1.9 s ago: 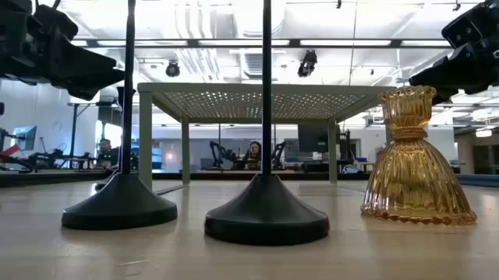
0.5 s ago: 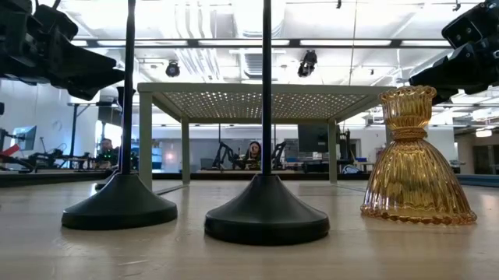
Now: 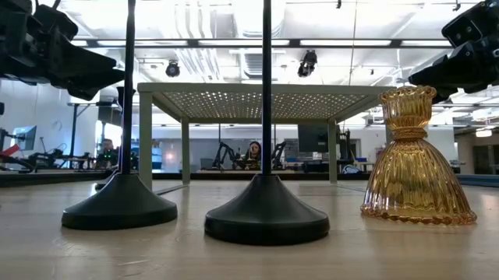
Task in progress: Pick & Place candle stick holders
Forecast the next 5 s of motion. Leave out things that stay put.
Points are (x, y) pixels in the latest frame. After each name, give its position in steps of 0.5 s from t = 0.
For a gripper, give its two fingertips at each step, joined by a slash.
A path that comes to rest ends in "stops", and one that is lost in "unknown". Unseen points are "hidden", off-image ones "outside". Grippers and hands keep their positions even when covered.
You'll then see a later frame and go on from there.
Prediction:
robot's right gripper: (411, 82)/(411, 82) (419, 10)/(419, 10) outside outside outside (358, 34)/(358, 34) (393, 63)/(393, 63) (459, 65)/(448, 78) outside outside outside

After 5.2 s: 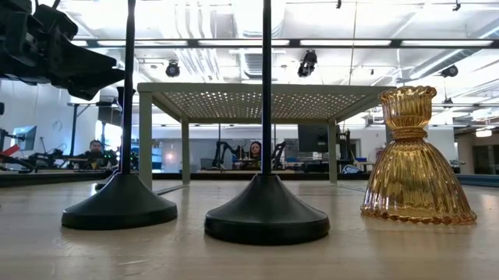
amber glass candlestick holder: hidden hidden hidden hidden (346, 44) (342, 64) (337, 72) stops
robot's right gripper: outside outside outside (488, 3)/(486, 5) (366, 24)/(365, 26) (341, 59)/(341, 60) (339, 63)/(339, 63) (334, 66)/(334, 67) (335, 66)/(334, 66) (336, 64)/(334, 69) (333, 60)/(329, 69)

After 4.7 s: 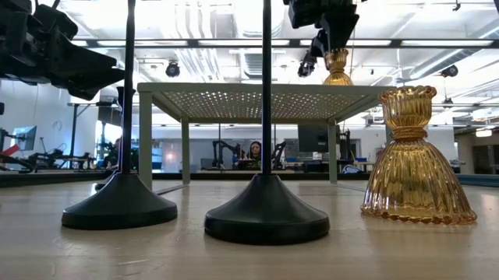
amber glass candlestick holder: (416, 157) (416, 157) (416, 157) (416, 157) (416, 157) (416, 157) (416, 157) (416, 157) (409, 157) (396, 157) (384, 155)
robot's right gripper: (335, 63)/(332, 70) (327, 48)/(324, 57) outside outside outside/(453, 1) outside (480, 130)/(451, 138) (446, 122)/(416, 138) (408, 153)/(389, 162) (387, 143)/(375, 153) (355, 130)/(349, 143)

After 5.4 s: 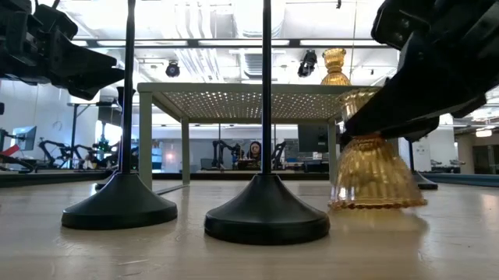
amber glass candlestick holder: (374, 150) (388, 11) hidden (292, 2) (276, 25) (264, 53) (261, 66) (267, 73) (266, 75) (266, 75) (262, 77)
robot's right gripper: (351, 129)/(347, 138) outside/(353, 8) outside outside (277, 16)/(268, 23) (265, 39)/(256, 44) (259, 59)/(250, 63) (271, 64)/(260, 67) (270, 66)/(259, 68) (271, 67)/(259, 69) (264, 72)/(254, 74)

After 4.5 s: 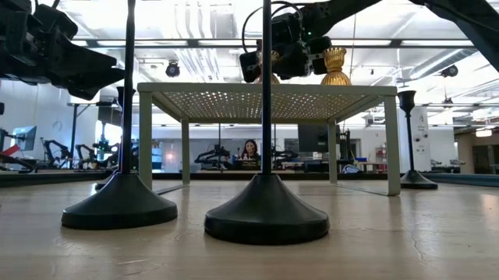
amber glass candlestick holder: (266, 75) (262, 77) (257, 80) (255, 81) (255, 81) (254, 81) (254, 81) (255, 81) (255, 81) (256, 80) (258, 77)
robot's right gripper: (271, 67)/(259, 69) (264, 72)/(254, 74) (261, 70)/(246, 75) (261, 65)/(247, 71) (269, 36)/(255, 45) (252, 50)/(251, 52) (258, 49)/(258, 49) (254, 53)/(254, 53) (256, 63)/(256, 63) (260, 64)/(260, 64) (263, 56)/(263, 56)

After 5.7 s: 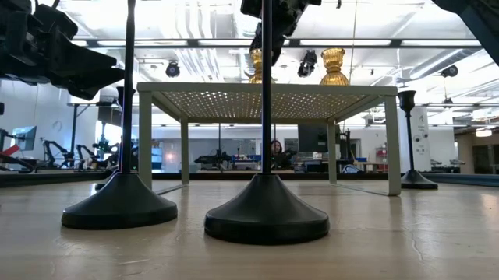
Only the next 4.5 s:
robot's left gripper: (124, 77)/(114, 68) (124, 77)/(114, 68) (123, 80)/(114, 70) (124, 78)/(115, 68) (125, 75)/(117, 60) (124, 81)/(115, 67) (124, 81)/(116, 69) (117, 66)/(102, 51) (99, 79)/(77, 61) (68, 84)/(33, 60)
robot's right gripper: (260, 45)/(260, 45) outside outside outside outside outside (391, 18)/(391, 18) (398, 13)/(398, 13) stops

